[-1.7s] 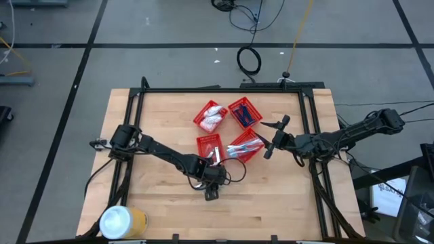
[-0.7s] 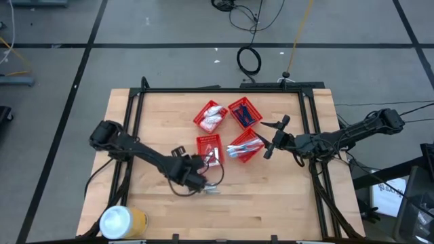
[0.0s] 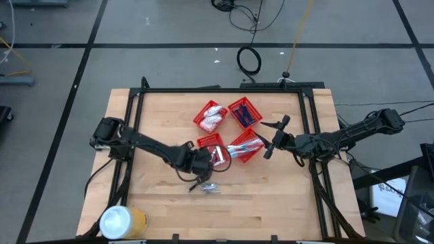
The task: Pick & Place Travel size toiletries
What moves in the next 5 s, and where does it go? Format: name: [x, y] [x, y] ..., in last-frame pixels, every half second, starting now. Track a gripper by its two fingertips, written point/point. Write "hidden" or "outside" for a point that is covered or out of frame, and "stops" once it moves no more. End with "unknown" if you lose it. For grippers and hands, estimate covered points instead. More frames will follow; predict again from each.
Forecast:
silver nail clipper: [202, 182] [204, 182] [205, 182] [206, 182] [205, 179] [207, 165] [210, 150] stops
robot's left gripper: [201, 157]/[204, 163] [200, 172]/[201, 179] [202, 175]/[202, 181] [202, 177]/[202, 181] [200, 179]/[200, 180] [206, 169]/[206, 171] [210, 149]/[211, 151] [210, 144]/[212, 145] [211, 146]/[213, 148] [208, 147]/[213, 156] [209, 169]/[211, 178]

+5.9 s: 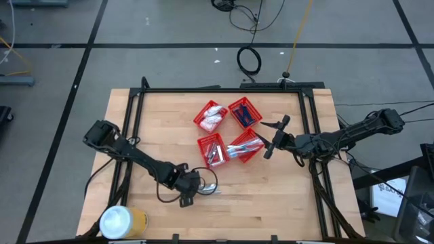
silver nail clipper: hidden hidden hidden hidden hidden [189, 167] [184, 151] [183, 135] [189, 133] [195, 136] [204, 143]
robot's left gripper: [192, 184]/[193, 192] [189, 182]/[189, 186] [189, 183]/[189, 185] [190, 183]/[191, 185] [191, 180]/[192, 182] [183, 171]/[183, 172] [181, 155]/[181, 156] [183, 136]/[183, 138] [193, 139]/[193, 140] [196, 140]/[196, 142] [204, 141]/[204, 143]
robot's right gripper: [255, 132]/[260, 123] [255, 132]/[260, 123] [255, 132]/[260, 123] [255, 132]/[260, 123] [255, 132]/[260, 123] [255, 132]/[260, 123] [255, 131]/[260, 121] [253, 131]/[257, 121] [253, 141]/[256, 131] [256, 138]/[256, 128] [266, 130]/[267, 122]

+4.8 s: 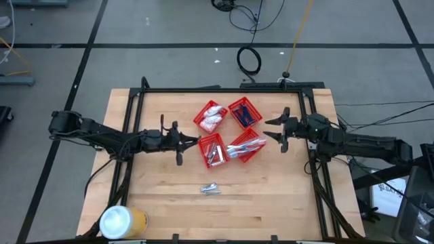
silver nail clipper: [199, 138] [210, 149] [212, 152] stops
robot's left gripper: [198, 140]/[198, 141] [212, 148]/[212, 150] [212, 150]/[212, 152] [211, 144]/[214, 153] [213, 164]/[213, 175] [208, 182]/[208, 193] [206, 180]/[208, 190] [200, 176]/[202, 186] [202, 178]/[203, 188] [204, 182]/[204, 185] [203, 184]/[203, 186]

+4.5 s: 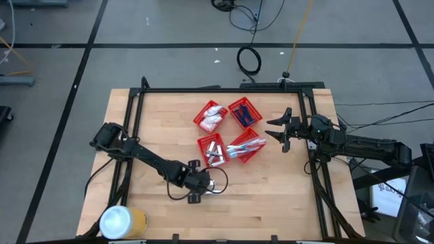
silver nail clipper: [208, 186] [208, 185] [211, 181] [215, 167] [215, 159] [215, 150] [215, 149] [215, 151] stops
robot's left gripper: [204, 182]/[204, 185] [203, 184]/[203, 186] [207, 184]/[207, 185] [213, 165]/[214, 166] [212, 150]/[213, 152] [209, 146]/[210, 147] [209, 146]/[210, 147] [211, 149]/[212, 151] [212, 150]/[213, 151] [210, 148]/[214, 153] [212, 151]/[216, 162]

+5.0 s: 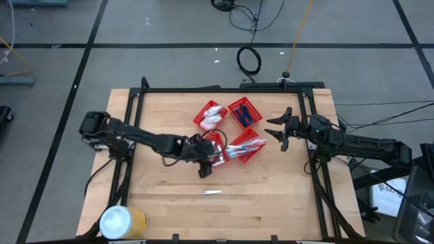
robot's left gripper: [212, 151]/[216, 162] [211, 167]/[213, 180] [208, 182]/[209, 194] [209, 184]/[209, 196] [208, 186]/[208, 197] [208, 191]/[208, 192] [209, 188]/[209, 189] [212, 166]/[212, 168] [210, 145]/[211, 146] [208, 145]/[209, 146] [210, 146]/[211, 149]

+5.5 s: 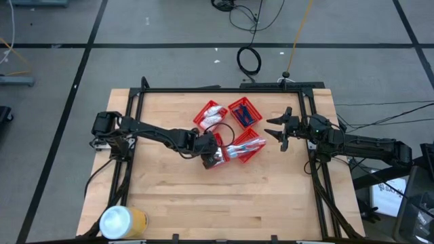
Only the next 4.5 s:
robot's left gripper: [209, 145]/[212, 150] [200, 144]/[202, 153] [193, 138]/[194, 147] [185, 137]/[186, 146] [176, 133]/[177, 141] [172, 132]/[173, 139] [171, 132]/[172, 139] [171, 133]/[172, 141] stops
robot's right gripper: [265, 128]/[266, 121] [265, 128]/[266, 120] [265, 126]/[267, 119] [265, 127]/[267, 119] [265, 127]/[267, 119] [265, 127]/[267, 119] [265, 127]/[267, 119] [265, 127]/[267, 119] [267, 130]/[268, 122] [274, 132]/[275, 124]

